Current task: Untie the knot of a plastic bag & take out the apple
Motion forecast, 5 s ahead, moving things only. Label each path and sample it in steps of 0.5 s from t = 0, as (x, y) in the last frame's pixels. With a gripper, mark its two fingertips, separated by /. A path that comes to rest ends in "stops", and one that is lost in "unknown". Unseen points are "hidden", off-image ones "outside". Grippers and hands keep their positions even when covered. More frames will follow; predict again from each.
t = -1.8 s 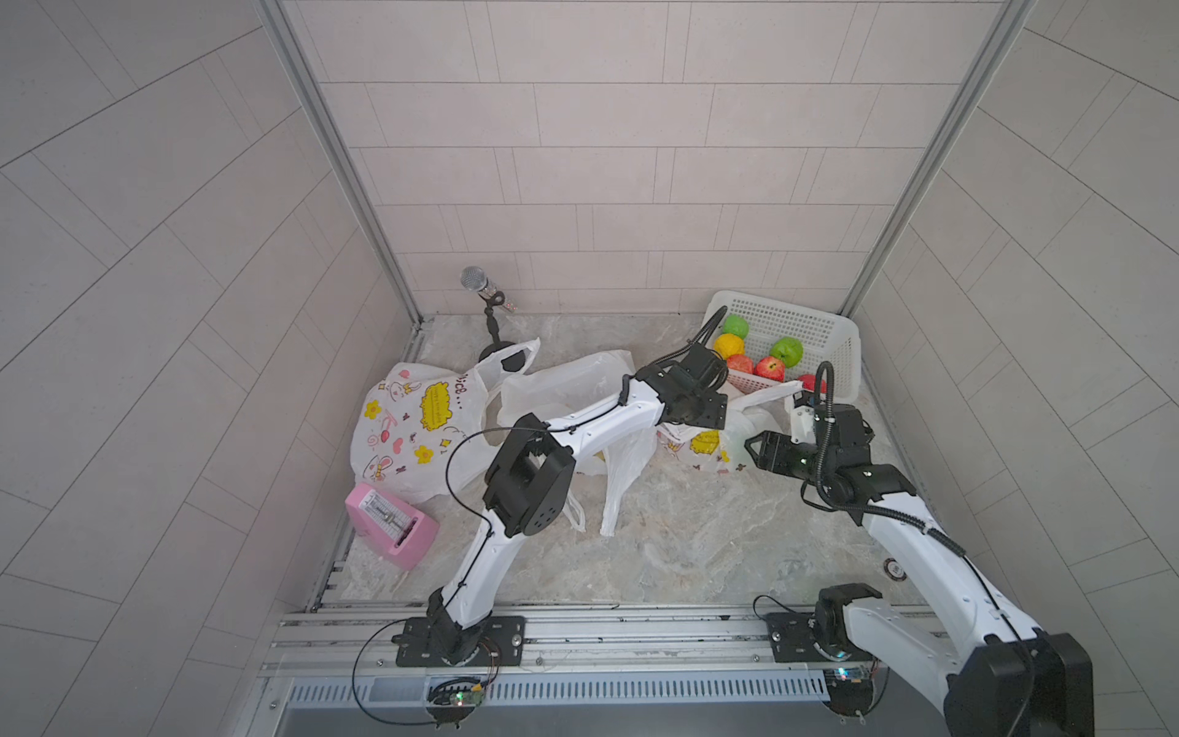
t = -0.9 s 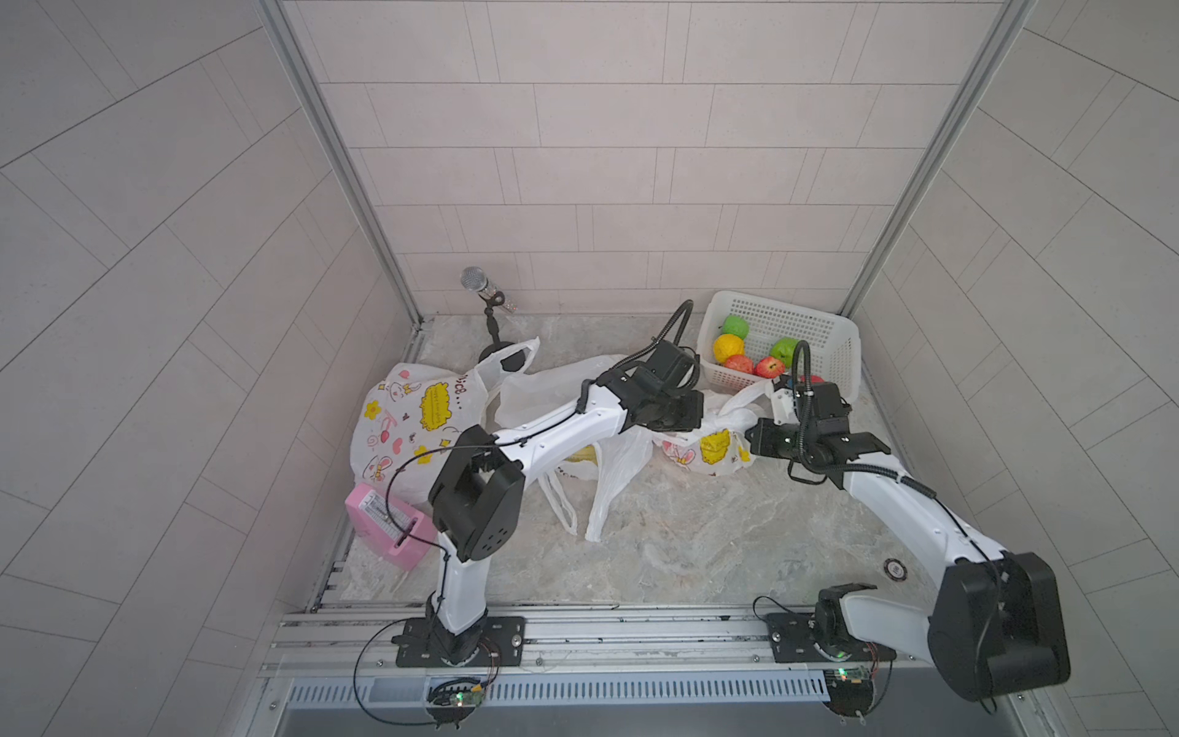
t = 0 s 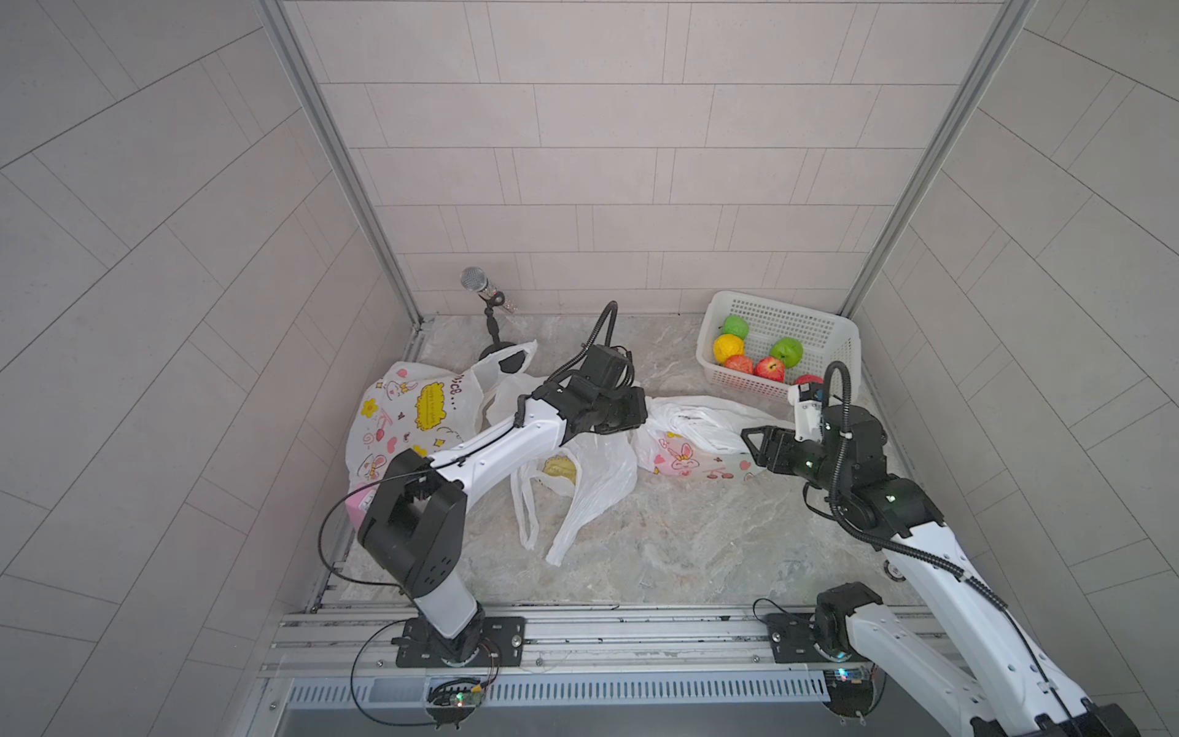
white printed plastic bag: (711, 437) (704, 437) (709, 431) (702, 419) (700, 418) (697, 417) (691, 416) (686, 412) (687, 396) (698, 405) (688, 445)
left gripper: (648, 413)/(645, 420) (658, 413)/(654, 420) (661, 405)/(658, 413) (664, 395)/(661, 400) (658, 392)/(654, 399) (650, 390)/(646, 398) (647, 389)/(644, 396) (648, 383)/(645, 390) (647, 354)/(643, 361) (645, 398)/(641, 404) (633, 468)/(629, 475)
right gripper: (741, 431)/(755, 462) (713, 442)/(726, 466) (770, 442)/(776, 453) (727, 430)/(748, 466) (732, 432)/(749, 468) (746, 434)/(763, 470) (724, 430)/(741, 465) (703, 421)/(715, 448) (780, 399)/(780, 414) (784, 412)/(790, 433) (769, 442)/(784, 468)

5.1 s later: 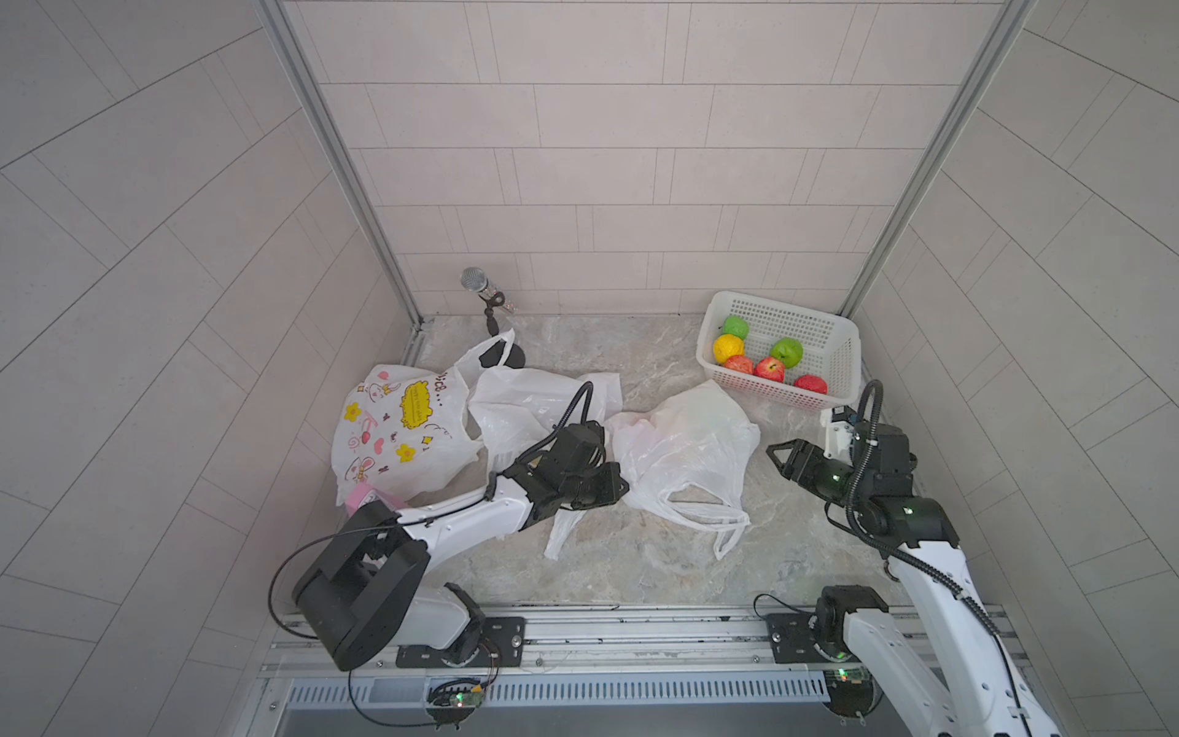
white printed plastic bag: (685, 453) (682, 464) (682, 479) (689, 485) (696, 490) (700, 458) stops
left gripper: (630, 483)/(626, 490) (623, 494)/(619, 501) (632, 496)/(628, 501) (641, 465)/(637, 471) (646, 440)/(643, 448) (658, 405)/(654, 413) (637, 429)/(634, 436) (642, 423)/(638, 431) stops
right gripper: (766, 448)/(783, 475) (713, 415)/(726, 431) (724, 439)/(724, 457) (732, 451)/(740, 471) (742, 448)/(755, 468) (752, 407)/(759, 417) (753, 421)/(759, 430) (681, 488)/(705, 513) (658, 486)/(676, 511) (666, 467)/(681, 493) (672, 485)/(687, 512)

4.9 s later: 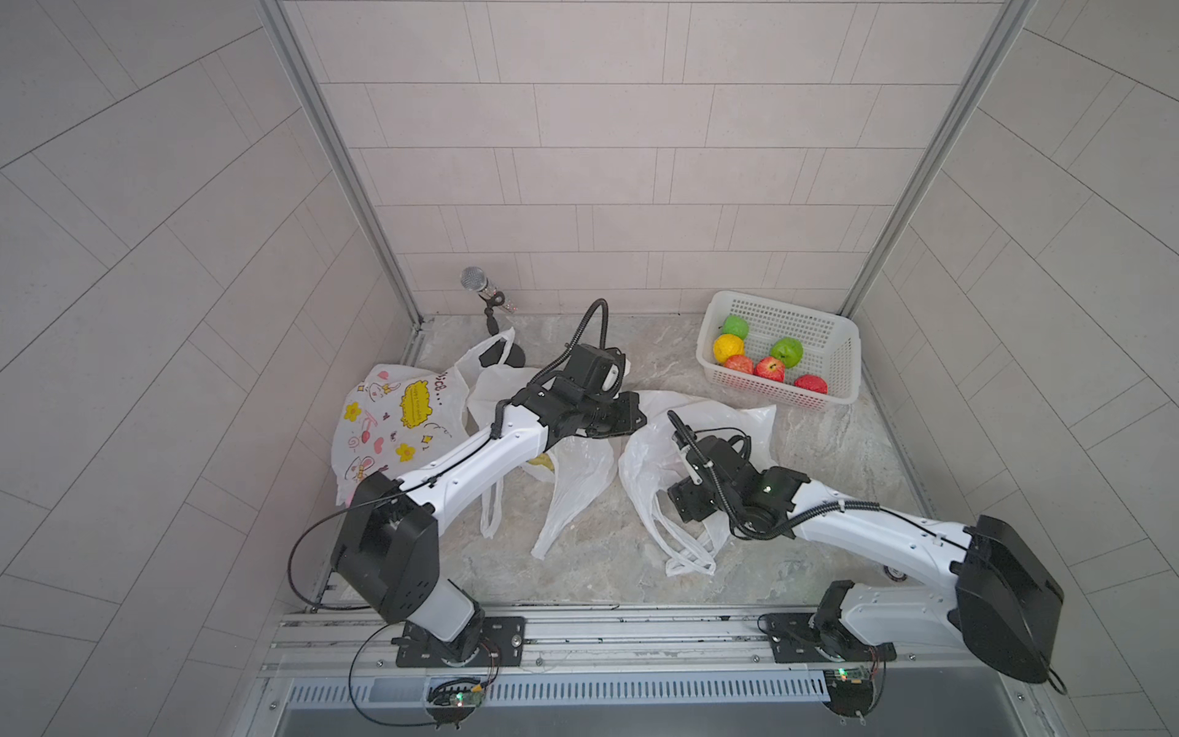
white printed plastic bag: (693, 462) (695, 453) (697, 452) (699, 450) (698, 449) (694, 448) (687, 441) (680, 434) (678, 435) stops
left gripper: (647, 418)/(643, 426) (648, 415)/(645, 422) (655, 433)/(651, 441) (661, 452)/(657, 459) (661, 463)/(657, 470) (653, 463)/(649, 470) (648, 469)/(644, 474) (639, 471)/(636, 477) (634, 472)/(631, 477) stops
right gripper: (667, 490)/(683, 518) (685, 470)/(698, 496) (698, 466)/(713, 496) (712, 462)/(729, 497) (705, 469)/(724, 506) (676, 482)/(695, 515) (657, 457)/(669, 486) (634, 437)/(641, 464) (639, 437)/(647, 466) (650, 445)/(660, 475) (636, 446)/(647, 475)

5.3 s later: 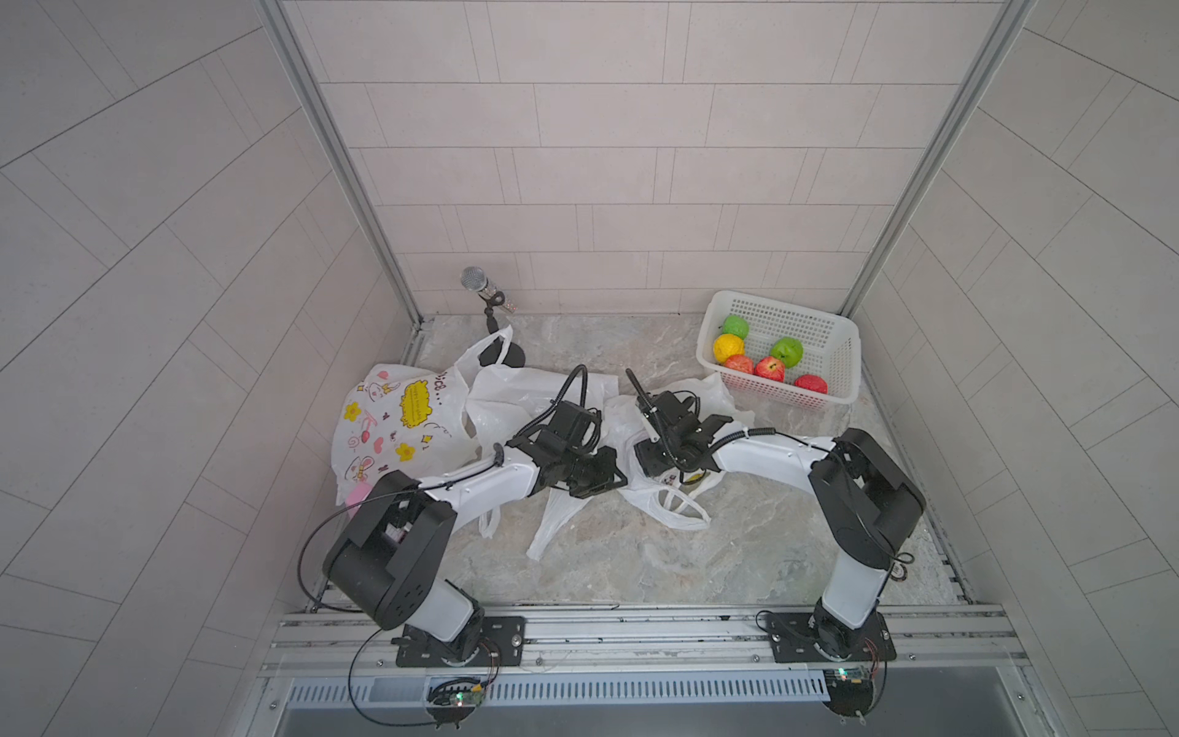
white printed plastic bag: (676, 444) (676, 444) (677, 444) (678, 444) (678, 444) (671, 458) (665, 467) stops
pinkish red apple: hidden (685, 459) hidden hidden hidden hidden (757, 350) stops
left gripper: (628, 479)/(625, 485) (624, 472)/(621, 479) (621, 470)/(617, 477) (620, 471)/(616, 478) (621, 475)/(617, 481) (622, 471)/(618, 477) (619, 473)/(616, 480) (612, 485)/(608, 490) stops
right gripper: (634, 446)/(647, 474) (678, 451)/(666, 474) (725, 396)/(710, 416) (752, 340)/(745, 361) (748, 341)/(742, 365) (686, 417)/(693, 445) (661, 460)/(676, 493) (691, 453)/(709, 492) (651, 477)/(665, 510) (702, 464)/(711, 494) (679, 469)/(694, 500)

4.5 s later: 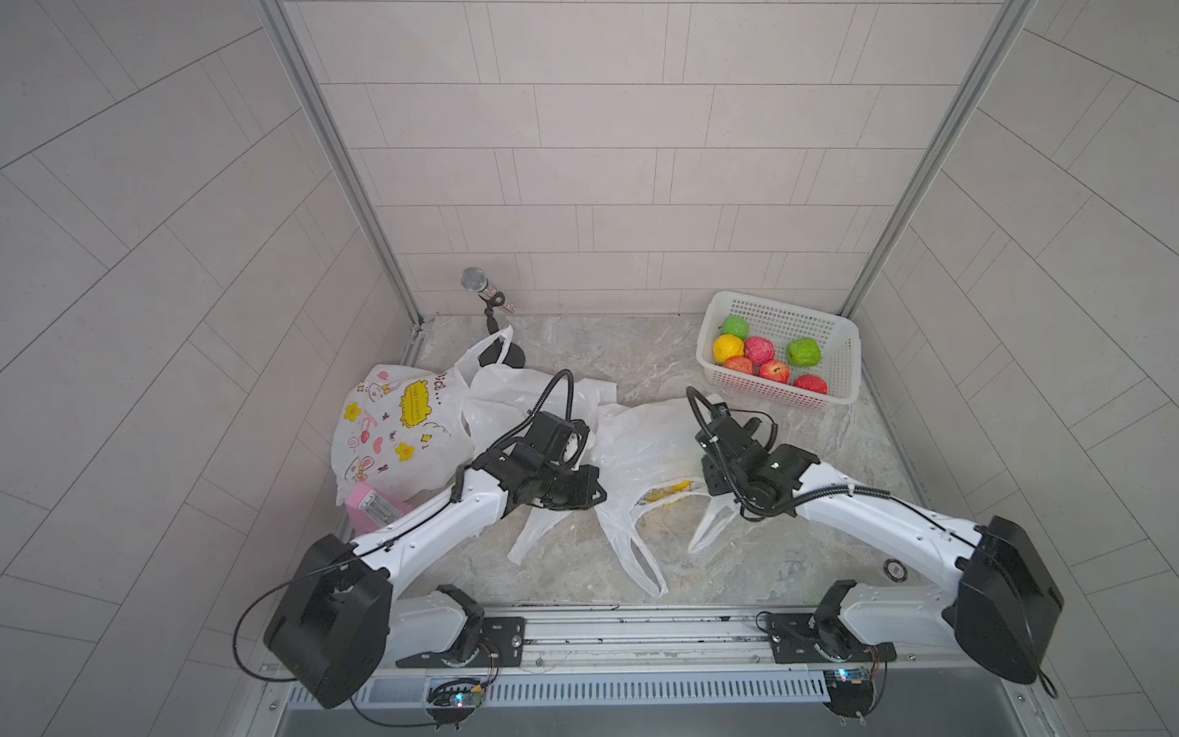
white printed plastic bag: (660, 468) (662, 465) (664, 461) (667, 458) (671, 460) (681, 448) (695, 441) stops
yellow-orange fruit: hidden hidden hidden hidden (686, 454) (728, 431) (770, 436) (774, 415) (784, 379) (790, 359) (788, 361)
left gripper: (608, 492)/(604, 499) (614, 486)/(610, 493) (620, 481)/(616, 489) (623, 483)/(619, 490) (624, 478)/(620, 485) (627, 457)/(622, 465) (644, 460)/(639, 467) (635, 465)/(629, 473) stops
right gripper: (702, 464)/(711, 494) (679, 469)/(694, 500) (659, 469)/(675, 500) (652, 452)/(661, 482) (674, 448)/(691, 480) (718, 420)/(735, 454) (760, 420)/(773, 454) (766, 398)/(773, 428) (780, 361)/(778, 385) (788, 323)/(780, 347) (759, 355)/(754, 384)

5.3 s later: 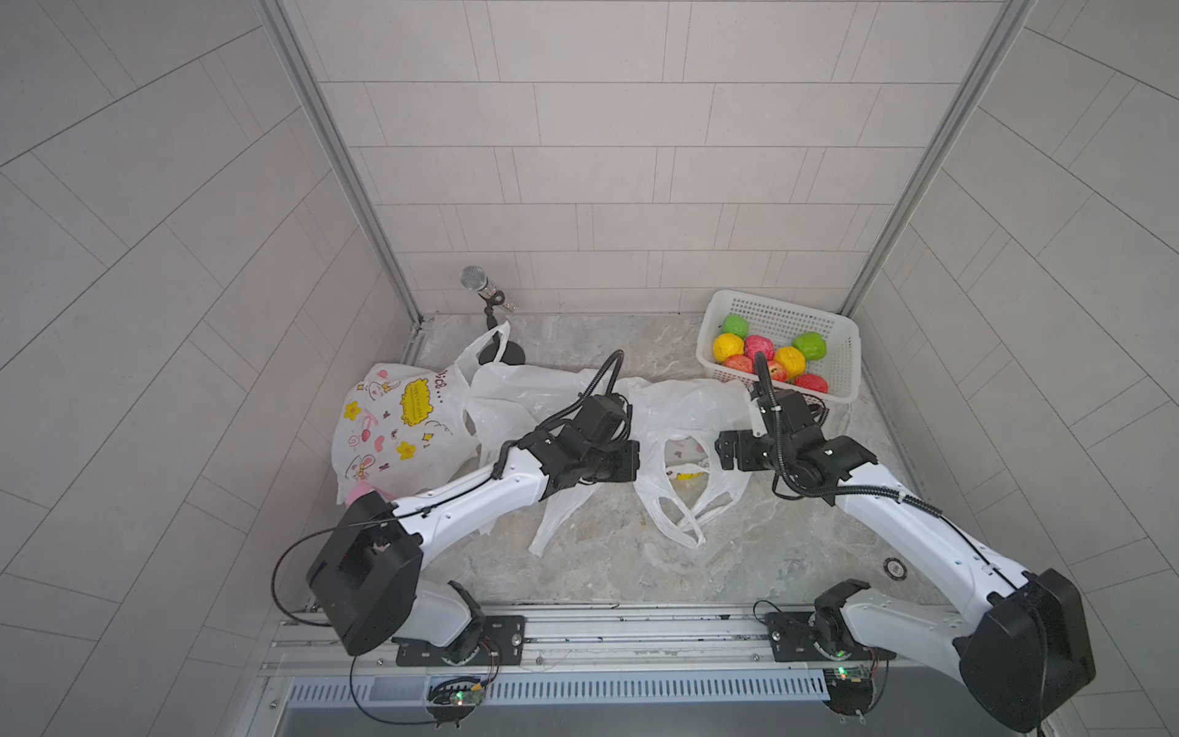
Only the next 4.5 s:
white printed plastic bag: (693, 446) (691, 448) (685, 439) (687, 449) (683, 446) (675, 437) stops
green apple: hidden hidden (663, 440) hidden hidden hidden hidden (652, 450) (658, 463) (731, 398)
left gripper: (639, 466)/(634, 474) (648, 474)/(643, 481) (637, 464)/(634, 472) (636, 465)/(632, 472) (634, 463)/(630, 470) (625, 472)/(621, 479) (621, 474)/(615, 481) (613, 470)/(607, 477) (613, 457)/(608, 464) (614, 432)/(608, 449)
right gripper: (718, 437)/(720, 466) (741, 437)/(741, 453) (707, 424)/(724, 451) (709, 442)/(728, 475) (662, 458)/(677, 483) (635, 441)/(642, 467) (623, 435)/(628, 461) (637, 447)/(649, 469) (664, 458)/(657, 481) (732, 395)/(730, 419)

